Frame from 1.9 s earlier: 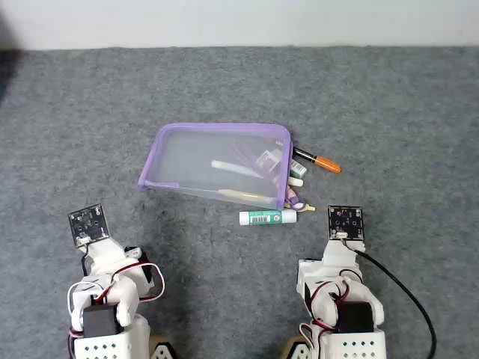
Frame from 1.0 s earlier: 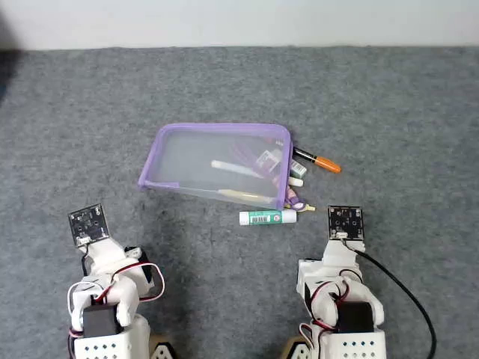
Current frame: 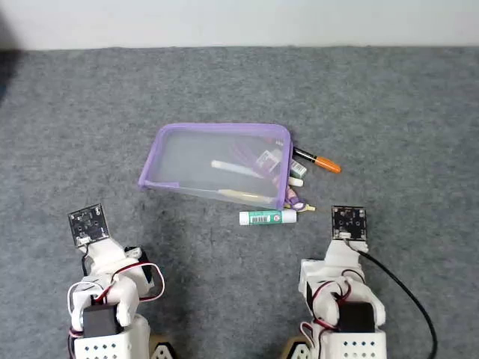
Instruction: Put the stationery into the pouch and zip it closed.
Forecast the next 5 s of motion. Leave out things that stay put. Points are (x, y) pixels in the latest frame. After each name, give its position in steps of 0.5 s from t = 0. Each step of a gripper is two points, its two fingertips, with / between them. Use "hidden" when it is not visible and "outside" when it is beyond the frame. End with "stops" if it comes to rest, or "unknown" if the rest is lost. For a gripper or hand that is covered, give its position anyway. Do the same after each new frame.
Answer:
translucent purple zipper pouch: (219, 165) (219, 165) (219, 165) (219, 165) (202, 163) (164, 169) (145, 173) stops
yellow pen: (266, 200) (266, 200) (266, 200) (266, 200) (265, 201) (255, 208) (249, 213) stops
green and white glue stick: (268, 218) (268, 218) (268, 218) (268, 218) (268, 219) (267, 224) stops
right gripper: (332, 253)/(341, 253) (331, 244)/(340, 242) (328, 224)/(337, 222) (326, 196)/(335, 193) (287, 173)/(296, 169) (230, 173)/(238, 168) (212, 173)/(224, 167) (220, 170)/(237, 161) (214, 172)/(229, 165) (214, 174)/(225, 168) (218, 167)/(225, 163)

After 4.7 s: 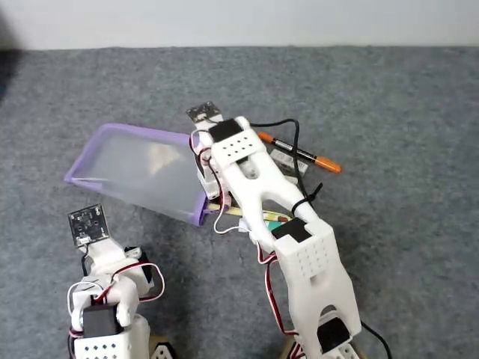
translucent purple zipper pouch: (144, 173) (148, 170) (149, 170) (146, 173) (143, 175) (138, 176) (132, 176) (126, 175) (119, 173) (118, 171) (142, 169)
left gripper: (114, 247)/(125, 248) (114, 247)/(125, 248) (114, 243)/(125, 244) (115, 235)/(125, 235) (115, 227)/(124, 226) (120, 221)/(136, 221) (127, 217)/(155, 218) (132, 213)/(168, 215) (132, 212)/(155, 212) (128, 212)/(141, 209) (112, 213)/(121, 211)
right gripper: (216, 174)/(224, 170) (219, 162)/(227, 158) (218, 156)/(225, 152) (210, 158)/(217, 154) (202, 161)/(210, 157) (194, 162)/(201, 158) (185, 162)/(193, 158) (177, 163)/(185, 159) (173, 169)/(180, 165) (177, 169)/(185, 166) (216, 149)/(224, 146)

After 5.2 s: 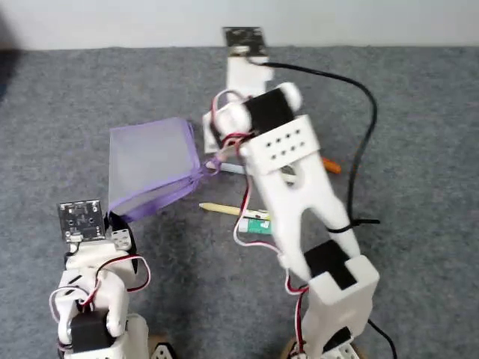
translucent purple zipper pouch: (151, 168) (154, 167) (157, 166) (150, 172) (143, 197) (143, 206) (144, 202) (144, 200) (144, 198) (143, 194) (141, 185)
pastel double-ended highlighter: (251, 174) (251, 174) (251, 174) (251, 174) (251, 174) (251, 174) (251, 175) (247, 180) (245, 178) (245, 154) (242, 140)
left gripper: (106, 213)/(112, 212) (106, 215)/(131, 212) (107, 216)/(149, 212) (110, 211)/(117, 209) (103, 229)/(111, 229) (103, 235)/(110, 235) (103, 227)/(111, 225) (103, 228)/(112, 226) (104, 226)/(112, 225) (103, 213)/(110, 213) (100, 194)/(107, 194)
right gripper: (232, 141)/(240, 138) (220, 138)/(229, 136) (209, 136)/(217, 134) (210, 136)/(218, 134) (237, 140)/(253, 136) (269, 162)/(290, 154) (253, 167)/(273, 154) (245, 177)/(259, 167) (239, 179)/(248, 173) (239, 157)/(249, 151) (234, 136)/(246, 131)

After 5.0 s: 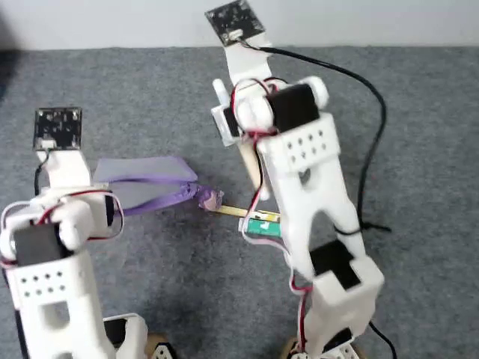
translucent purple zipper pouch: (141, 185) (148, 168) (156, 162) (156, 166) (153, 168) (153, 170) (153, 171) (145, 174) (131, 178) (122, 179) (117, 179)
pastel double-ended highlighter: (242, 140) (207, 142) (217, 175) (197, 146) (171, 130) (157, 146) (143, 162) (130, 172) (117, 176) (109, 177) (103, 177)
left gripper: (100, 194)/(107, 194) (108, 177)/(114, 177) (119, 171)/(125, 171) (116, 169)/(122, 169) (113, 168)/(119, 168) (110, 169)/(116, 169) (107, 169)/(113, 169) (99, 173)/(105, 173) (86, 179)/(92, 179) (76, 181)/(82, 181) (72, 182)/(78, 182)
right gripper: (234, 136)/(246, 131) (196, 124)/(211, 121) (203, 152)/(219, 148) (183, 127)/(200, 123) (175, 114)/(191, 108) (190, 129)/(205, 125) (205, 145)/(218, 141) (217, 165)/(234, 156) (227, 187)/(252, 170) (224, 203)/(245, 184) (223, 210)/(240, 192)

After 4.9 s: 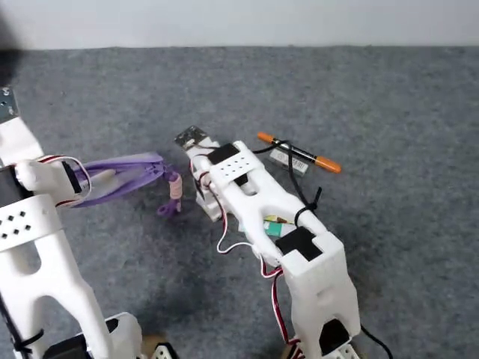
translucent purple zipper pouch: (115, 179) (128, 177) (144, 173) (156, 170) (156, 170) (158, 161) (156, 156) stops
pastel double-ended highlighter: (102, 178) (109, 174) (122, 170) (132, 167) (132, 167) (135, 158) (136, 153) stops
yellow pen: (249, 213) hidden hidden (233, 144) (239, 163) (187, 128) (156, 127) (160, 153) stops
green and white glue stick: (267, 227) (260, 240) (257, 245) (257, 245) (257, 245) hidden (257, 245) hidden (257, 245) stops
left gripper: (69, 182)/(75, 182) (83, 181)/(89, 181) (98, 176)/(104, 176) (109, 172)/(115, 172) (109, 172)/(115, 172) (112, 162)/(117, 162) (112, 155)/(117, 155) stops
right gripper: (222, 215)/(239, 196) (230, 188)/(241, 178) (222, 149)/(234, 143) (212, 130)/(229, 122) (216, 150)/(234, 142) (169, 117)/(186, 108) (141, 115)/(158, 105) (147, 133)/(170, 117) (230, 141)/(257, 128) (272, 154)/(297, 142) (275, 163)/(298, 149)

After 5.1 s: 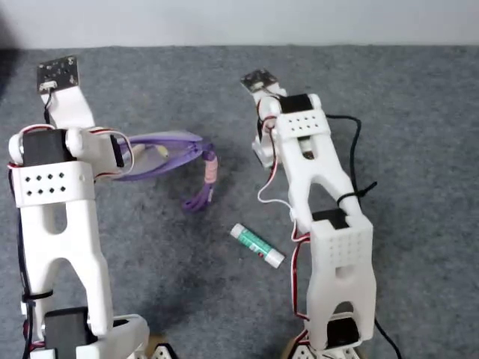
eraser with barcode sleeve: hidden (289, 165) hidden hidden (209, 168) (171, 171) hidden (158, 129) (151, 105) (138, 119) (133, 132)
left gripper: (112, 155)/(117, 155) (112, 155)/(117, 155) (112, 155)/(117, 155) (112, 155)/(117, 155) (112, 155)/(117, 155) (112, 155)/(118, 155) (113, 155)/(119, 155) (112, 155)/(118, 155) (108, 150)/(114, 150) stops
right gripper: (275, 165)/(298, 150) (280, 174)/(296, 165) (279, 169)/(295, 161) (260, 173)/(277, 164) (209, 189)/(227, 175) (173, 187)/(189, 171) (172, 173)/(185, 156) (161, 147)/(177, 133) (148, 124)/(166, 110) (134, 134)/(150, 119) (131, 147)/(146, 130)

